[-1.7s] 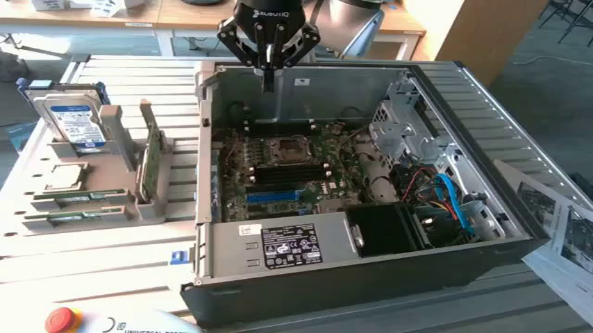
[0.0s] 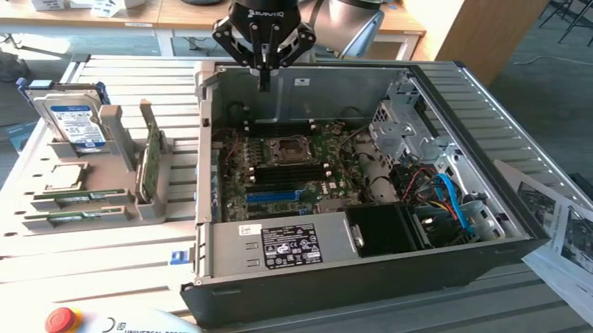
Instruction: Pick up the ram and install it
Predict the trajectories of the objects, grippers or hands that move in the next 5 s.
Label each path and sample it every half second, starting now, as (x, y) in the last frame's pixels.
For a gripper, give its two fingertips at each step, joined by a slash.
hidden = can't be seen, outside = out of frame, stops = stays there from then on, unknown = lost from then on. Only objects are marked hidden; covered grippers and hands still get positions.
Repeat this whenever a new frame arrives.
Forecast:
gripper: (263, 88)/(263, 88) (259, 88)/(258, 88) (254, 88)/(254, 88) (249, 89)/(249, 89) (244, 89)/(244, 89) (238, 89)/(237, 89) (231, 89)/(231, 89) (225, 89)/(224, 89) (217, 89)/(217, 89) (209, 89)/(209, 89) (201, 89)/(201, 89)

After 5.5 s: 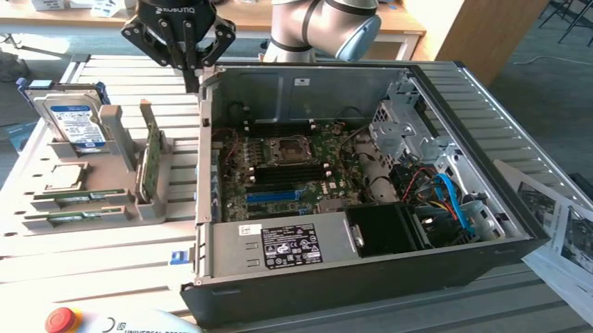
gripper: (193, 89)/(192, 89) (184, 90)/(184, 90) (175, 90)/(175, 90) (167, 90)/(166, 90) (157, 90)/(157, 90) (147, 90)/(147, 90) (137, 90)/(137, 90) (127, 90)/(127, 90) (117, 90)/(117, 90) (107, 90)/(107, 90) (97, 91)/(97, 91)

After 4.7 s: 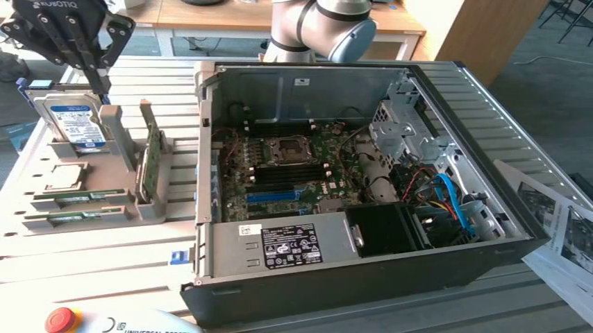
gripper: (103, 90)/(103, 90) (93, 91)/(93, 91) (82, 91)/(82, 91) (71, 91)/(71, 91) (61, 91)/(60, 91) (51, 91)/(50, 91) (45, 91)/(44, 91) stops

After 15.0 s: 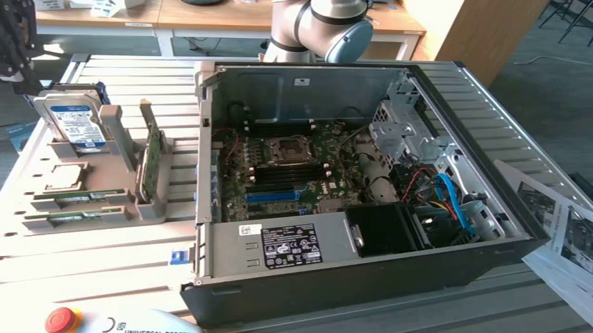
gripper: (34, 93)/(33, 93) (33, 94)/(33, 94) (33, 94)/(32, 94) (33, 94)/(32, 94) (32, 95)/(32, 95) (32, 95)/(32, 96) (31, 97)/(31, 97) (30, 99)/(30, 99) (29, 101)/(28, 101) (27, 103)/(27, 104) (26, 106)/(26, 106)

